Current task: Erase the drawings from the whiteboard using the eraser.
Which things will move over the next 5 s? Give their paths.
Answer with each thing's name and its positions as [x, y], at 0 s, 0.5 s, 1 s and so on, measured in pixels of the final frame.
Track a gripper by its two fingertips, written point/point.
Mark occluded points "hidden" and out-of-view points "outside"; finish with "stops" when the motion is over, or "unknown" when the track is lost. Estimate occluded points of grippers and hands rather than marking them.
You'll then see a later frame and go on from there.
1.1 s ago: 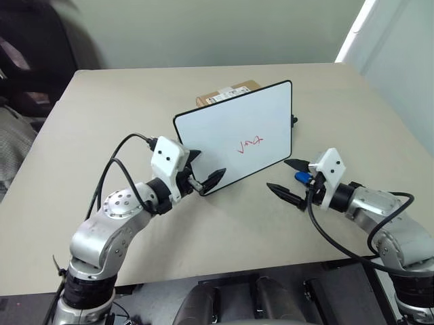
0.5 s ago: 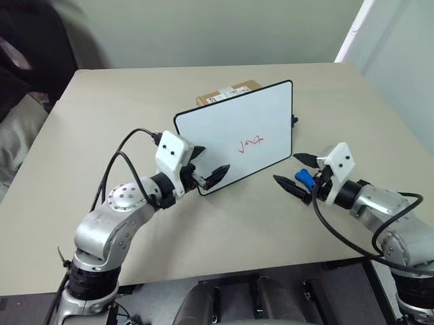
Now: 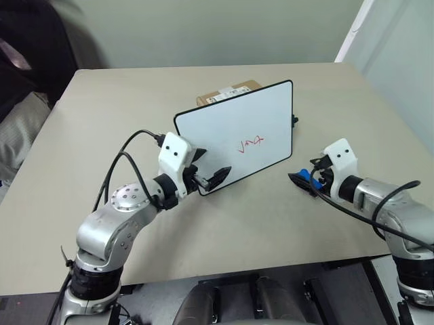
blue eraser: [309, 181] [309, 181] [305, 177] [296, 167] [271, 137] [269, 136] [268, 135] [269, 141] [270, 150] [271, 158] [270, 152]
right gripper: [288, 174]/[310, 161] [295, 188]/[315, 174] [295, 184]/[310, 173] [289, 174]/[301, 163] [264, 145]/[277, 134] [262, 144]/[275, 133] [260, 143]/[274, 132] [261, 150]/[274, 139] [263, 158]/[275, 148] [266, 167]/[277, 156] [264, 160]/[276, 150]

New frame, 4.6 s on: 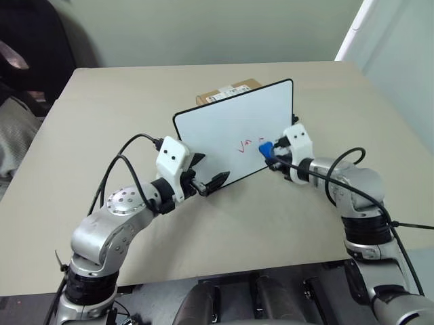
blue eraser: [270, 153] [270, 152] [268, 144] [259, 142] [250, 139] [248, 154] [244, 159] [251, 146] [257, 153] [259, 143] [266, 136]
right gripper: [264, 161]/[276, 151] [264, 160]/[276, 149] [262, 152]/[273, 141] [254, 150]/[265, 139] [245, 148]/[256, 137] [244, 162]/[255, 152] [240, 168]/[251, 157] [247, 155]/[257, 144] [253, 161]/[264, 151] [254, 151]/[265, 141] [262, 145]/[273, 135]

